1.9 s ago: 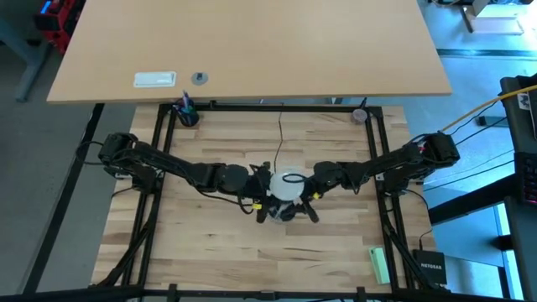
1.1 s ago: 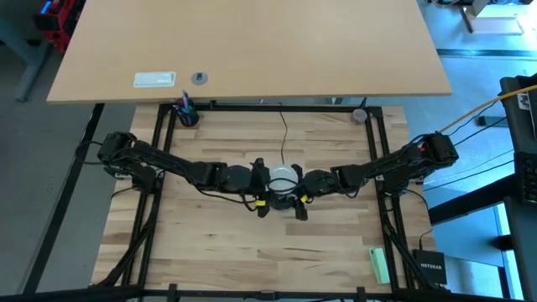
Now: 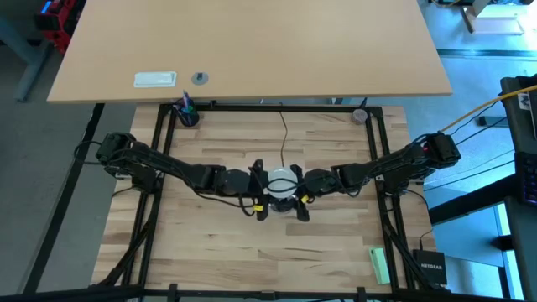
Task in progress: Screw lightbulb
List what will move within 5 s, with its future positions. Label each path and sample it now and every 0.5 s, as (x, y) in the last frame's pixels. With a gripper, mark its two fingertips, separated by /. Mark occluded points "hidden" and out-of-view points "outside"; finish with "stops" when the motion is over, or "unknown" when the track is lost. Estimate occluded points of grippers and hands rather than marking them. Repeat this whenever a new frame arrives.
white globe lightbulb: (281, 184) (283, 201) (287, 202) (285, 199) (283, 197) (281, 194) (281, 192) (280, 190) (280, 189) (280, 189) (281, 183)
chrome lamp base: (279, 203) (283, 216) (282, 211) (280, 210) stops
robot's left gripper: (285, 192)/(286, 200) (288, 206)/(286, 215) (290, 203)/(288, 211) (283, 197)/(283, 204) (284, 196)/(284, 204) (284, 197)/(284, 204) (285, 196)/(285, 204) (286, 192)/(286, 199) (286, 189)/(286, 196) (286, 189)/(286, 199) (280, 183)/(281, 197)
robot's right gripper: (275, 201)/(275, 191) (281, 221)/(275, 212) (279, 215)/(275, 205) (275, 209)/(274, 200) (277, 212)/(277, 194) (294, 205)/(293, 185) (296, 200)/(295, 180) (286, 203)/(286, 183) (275, 200)/(275, 181) (274, 196)/(274, 183) (279, 188)/(278, 178)

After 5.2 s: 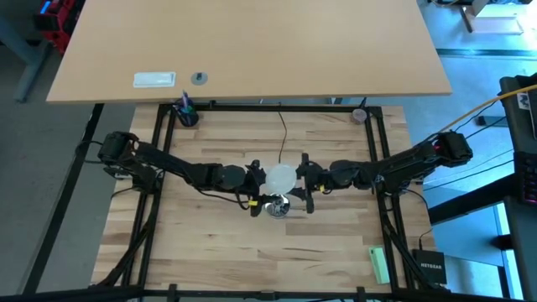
white globe lightbulb: (281, 180) (280, 184) (282, 184) (285, 185) (287, 184) (286, 184) (287, 183) (290, 182) (293, 186) (293, 193) (292, 194)
robot's left gripper: (279, 184)/(280, 198) (277, 180)/(278, 194) (278, 179)/(279, 193) (272, 180)/(274, 194) (267, 198)/(269, 211) (281, 195)/(283, 208) (286, 192)/(288, 202) (288, 193)/(288, 201) (285, 198)/(284, 207) (285, 206)/(283, 214) (285, 206)/(283, 214)
robot's right gripper: (279, 189)/(279, 179) (279, 193)/(279, 184) (275, 196)/(275, 187) (277, 195)/(277, 186) (280, 194)/(279, 185) (280, 193)/(279, 184) (279, 192)/(279, 183) (281, 191)/(280, 182) (284, 200)/(281, 190) (283, 208)/(279, 198) (283, 208)/(279, 198)

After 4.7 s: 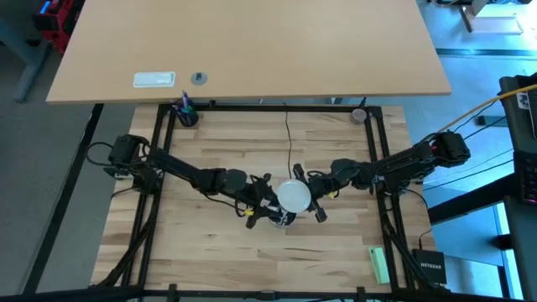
white globe lightbulb: (294, 195) (290, 193) (287, 190) (284, 189) (284, 195) (288, 192) (285, 196) stops
robot's right gripper: (284, 210)/(280, 200) (283, 206)/(279, 197) (280, 200)/(277, 191) (280, 207)/(276, 197) (275, 203)/(271, 192) (282, 207)/(276, 198) (279, 213)/(272, 204) (277, 215)/(270, 206) (276, 213)/(271, 205) (281, 205)/(278, 197) (278, 206)/(275, 198)

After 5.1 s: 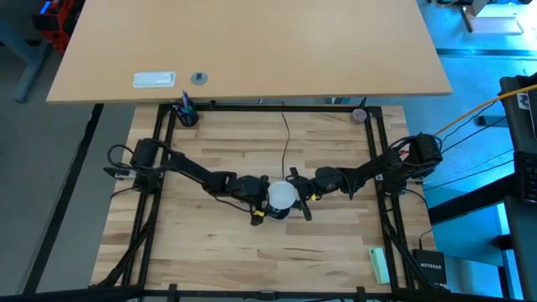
robot's left gripper: (279, 201)/(278, 214) (274, 201)/(273, 214) (273, 201)/(273, 213) (273, 202)/(272, 215) (273, 203)/(272, 215) (273, 203)/(272, 215) (273, 201)/(273, 214) (273, 201)/(273, 214) (268, 198)/(269, 211) (263, 199)/(264, 212) (262, 199)/(263, 211)

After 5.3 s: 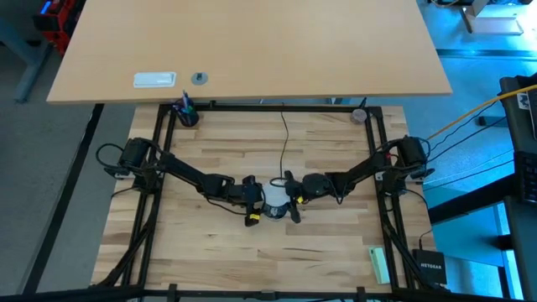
robot's right gripper: (270, 203)/(270, 196) (270, 205)/(270, 197) (271, 210)/(270, 197) (273, 209)/(273, 196) (282, 207)/(281, 194) (284, 207)/(282, 194) (284, 208)/(278, 197) (276, 211)/(270, 200) (273, 208)/(270, 200) (271, 203)/(271, 195) (272, 203)/(273, 192)

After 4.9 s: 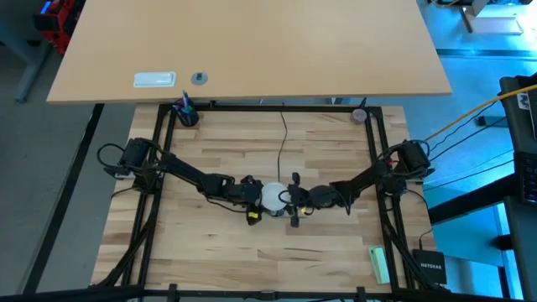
robot's right gripper: (271, 201)/(272, 193) (282, 208)/(282, 189) (282, 204)/(277, 189) (278, 210)/(271, 197) (276, 206)/(273, 199) (273, 201)/(273, 194) (274, 200)/(275, 192) (286, 209)/(285, 189) (287, 201)/(285, 186) (278, 210)/(271, 196) (276, 208)/(272, 202)

